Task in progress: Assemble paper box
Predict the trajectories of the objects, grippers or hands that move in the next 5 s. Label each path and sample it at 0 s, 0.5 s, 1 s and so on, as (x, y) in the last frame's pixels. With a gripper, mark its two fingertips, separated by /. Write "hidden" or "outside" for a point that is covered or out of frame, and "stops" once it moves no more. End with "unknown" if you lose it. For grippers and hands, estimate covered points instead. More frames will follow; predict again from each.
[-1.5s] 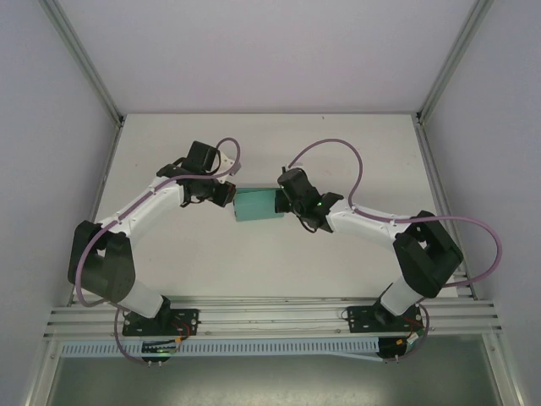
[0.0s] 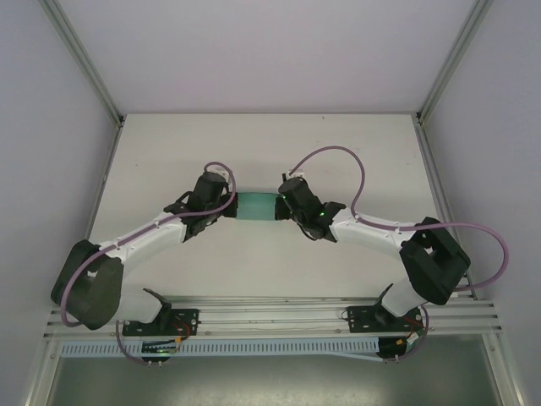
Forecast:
robot's left gripper: (233, 198)/(233, 198) (234, 197)/(234, 197) (234, 195)/(234, 195) (231, 197)/(235, 198) (222, 197)/(250, 201) (212, 195)/(237, 191) (223, 205)/(235, 200) (232, 201)/(235, 200) (232, 196)/(236, 195) (214, 183)/(237, 178) (178, 183)/(206, 176)
robot's right gripper: (281, 197)/(281, 197) (278, 198)/(294, 196) (275, 181)/(297, 179) (280, 187)/(296, 188) (277, 185)/(291, 187) (276, 185)/(290, 188) (276, 186)/(288, 188) (276, 188)/(283, 186) (275, 184)/(282, 182) (265, 167)/(281, 163) (249, 196)/(249, 167)

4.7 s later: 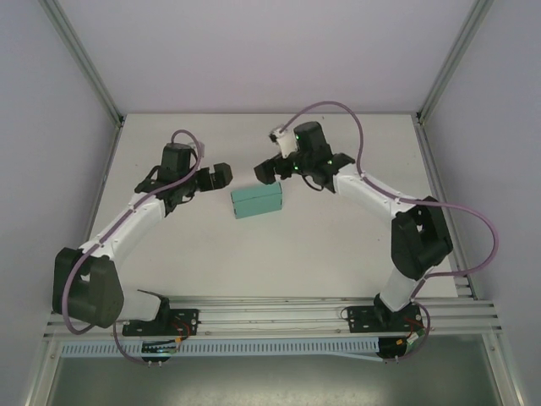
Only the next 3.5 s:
teal paper box: (256, 200) (256, 200) (257, 200) (268, 195) (278, 191) stops
robot's left gripper: (199, 175)/(226, 170) (175, 191)/(204, 183) (172, 199)/(201, 191) (166, 198)/(195, 188) (168, 198)/(197, 189) (171, 196)/(200, 188) (144, 198)/(175, 192) (151, 187)/(180, 185)
robot's right gripper: (256, 168)/(277, 151) (251, 205)/(246, 178) (256, 209)/(252, 195) (266, 191)/(265, 179) (273, 194)/(276, 175) (268, 205)/(275, 176) (348, 191)/(378, 185) (365, 188)/(393, 191)

